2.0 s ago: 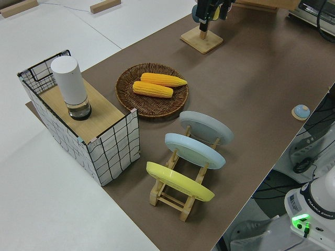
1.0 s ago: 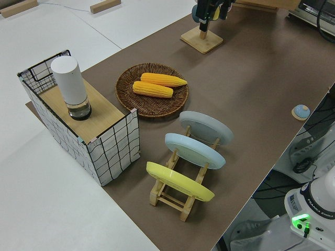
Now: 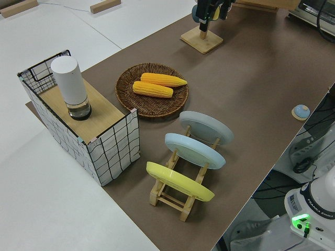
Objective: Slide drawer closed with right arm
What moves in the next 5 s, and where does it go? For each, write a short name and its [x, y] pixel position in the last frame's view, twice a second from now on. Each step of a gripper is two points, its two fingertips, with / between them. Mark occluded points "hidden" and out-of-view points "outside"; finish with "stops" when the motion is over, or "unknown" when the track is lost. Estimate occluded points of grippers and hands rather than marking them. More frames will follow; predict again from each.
robot gripper: outside outside outside outside outside [276, 4]/[279, 5] [271, 5]/[273, 6] [269, 4]/[271, 4] [267, 2]/[269, 2] outside outside

